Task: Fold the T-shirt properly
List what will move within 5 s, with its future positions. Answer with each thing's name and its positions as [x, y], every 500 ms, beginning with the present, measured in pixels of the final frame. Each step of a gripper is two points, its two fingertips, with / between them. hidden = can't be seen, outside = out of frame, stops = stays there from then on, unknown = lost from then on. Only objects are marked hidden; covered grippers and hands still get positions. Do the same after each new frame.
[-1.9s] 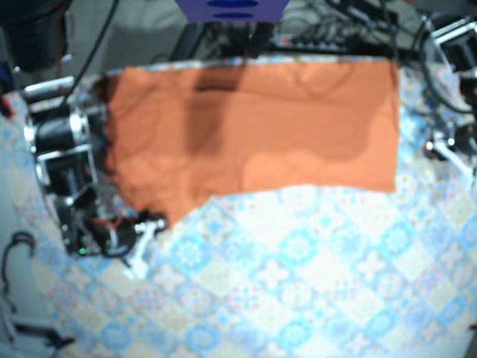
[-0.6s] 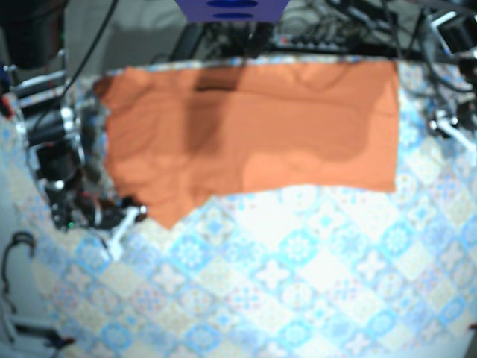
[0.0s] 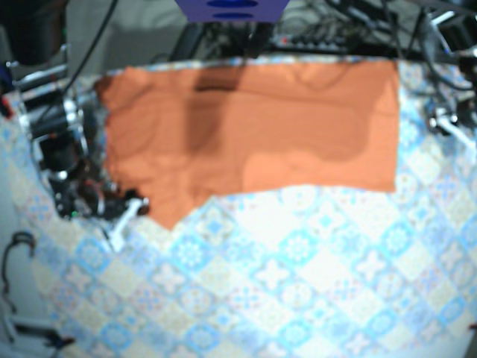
robot's left gripper: [442, 118]/[428, 120] [442, 117]/[428, 120] [442, 117]/[428, 119] [442, 117]/[428, 119] [438, 116]/[424, 118] [438, 116]/[424, 118] [438, 116]/[424, 118] [438, 112]/[424, 114] [438, 111]/[424, 114] [437, 112]/[423, 114] [431, 127]/[418, 130]
robot's right gripper: [150, 198]/[143, 198] [153, 198]/[145, 199] [156, 198]/[156, 198] [152, 201]/[152, 201] [157, 201]/[141, 205] [139, 215]/[124, 215] [150, 208]/[135, 204] [155, 206]/[141, 203] [164, 205]/[149, 203] [159, 202]/[155, 202] [161, 199]/[160, 199]

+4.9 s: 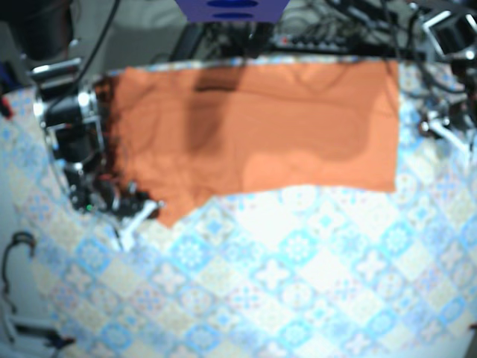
robot's left gripper: [436, 117]/[422, 119] [409, 146]/[398, 153] [405, 163]/[396, 172] [407, 167]/[398, 177] [395, 187]/[388, 198] [387, 184]/[380, 196] [385, 183]/[384, 183] [390, 173]/[389, 174] [396, 172]/[395, 172] [397, 176]/[397, 176] [395, 171]/[395, 171]
robot's right gripper: [160, 199]/[159, 199] [161, 198]/[160, 198] [160, 198]/[160, 198] [161, 198]/[160, 198] [160, 198]/[160, 198] [161, 198]/[160, 198] [161, 198]/[160, 198] [162, 199]/[162, 199] [161, 194]/[161, 194] [147, 190]/[146, 190] [151, 190]/[150, 190]

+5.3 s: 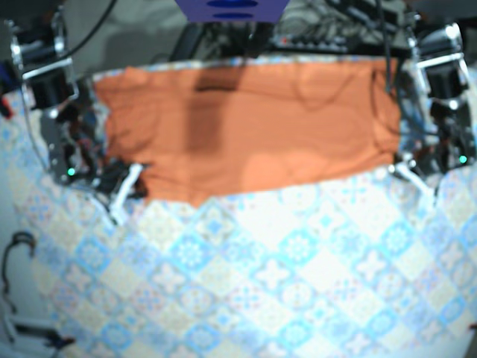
orange T-shirt: [243, 127] [244, 122] [244, 117] [244, 112] [244, 110] [245, 108] [245, 107] [246, 106] stops
robot's left gripper: [394, 164]/[394, 165] [401, 149]/[401, 149] [408, 141]/[407, 141] [407, 135]/[407, 135] [413, 133]/[412, 133] [411, 125]/[411, 125] stops
robot's right gripper: [148, 186]/[147, 187] [138, 177]/[137, 178] [132, 164]/[132, 164] [128, 150]/[127, 151] [122, 149]/[121, 149] [121, 131]/[120, 131] [117, 131]/[117, 132] [120, 117]/[119, 118] [129, 115]/[128, 116] [131, 110]/[130, 111] [135, 108]/[134, 108]

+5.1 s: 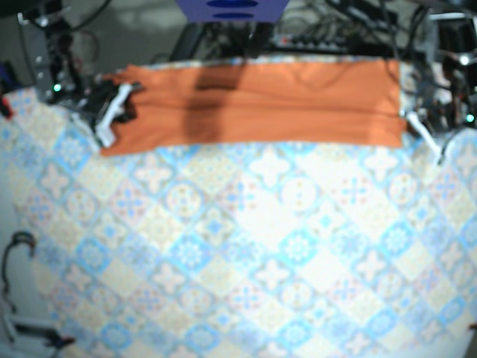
robot's left gripper: [412, 122]/[411, 122] [420, 124]/[404, 120] [422, 118]/[406, 115] [431, 104]/[415, 102] [427, 83]/[407, 84] [426, 87]/[401, 87] [416, 98]/[391, 98] [400, 103]/[378, 104] [399, 97]/[377, 98] [390, 104]/[369, 106] [389, 104]/[371, 107]
robot's right gripper: [137, 107]/[133, 109] [139, 106]/[126, 111] [110, 122]/[96, 125] [85, 122]/[72, 123] [85, 120]/[70, 123] [90, 117]/[75, 119] [82, 117]/[67, 119] stops

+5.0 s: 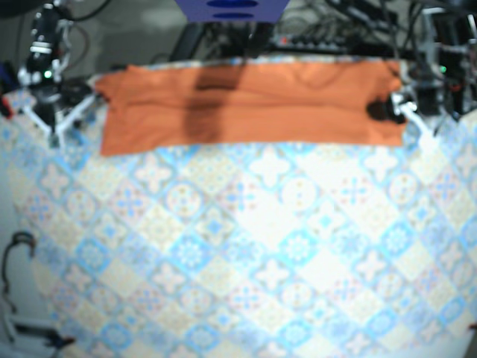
orange T-shirt: [250, 105] [250, 105] [233, 107] [217, 107] [205, 107] [200, 107] stops
robot's left gripper: [389, 104]/[371, 107] [381, 105]/[379, 105] [345, 110]/[343, 109] [302, 111]/[300, 109] [264, 109]/[263, 107] [245, 102]/[244, 100] [244, 105]/[243, 102] [240, 107]/[240, 105] [240, 109]/[239, 107] [245, 118]/[234, 95] [251, 146]/[232, 115]

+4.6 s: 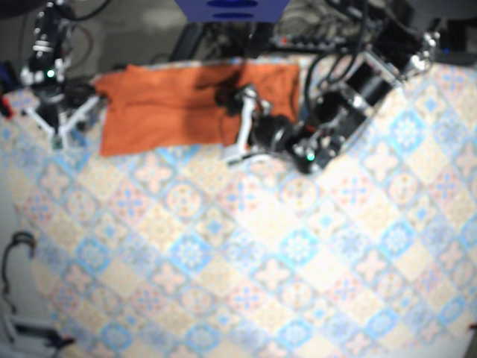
robot's left gripper: [246, 121]/[233, 93] [251, 148]/[232, 117] [288, 148]/[273, 130] [291, 130]/[291, 130] [278, 123]/[278, 123] [259, 114]/[259, 114] [229, 105]/[229, 105] [234, 118]/[234, 118] [257, 133]/[257, 133] [256, 128]/[256, 128] [267, 130]/[267, 130]
robot's right gripper: [85, 119]/[70, 120] [86, 118]/[71, 120] [87, 118]/[72, 120] [88, 118]/[73, 120] [89, 118]/[74, 119] [89, 118]/[74, 119] [89, 117]/[74, 119] [93, 116]/[78, 118] [95, 116]/[80, 117] [106, 110]/[89, 109] [90, 128]/[80, 116]

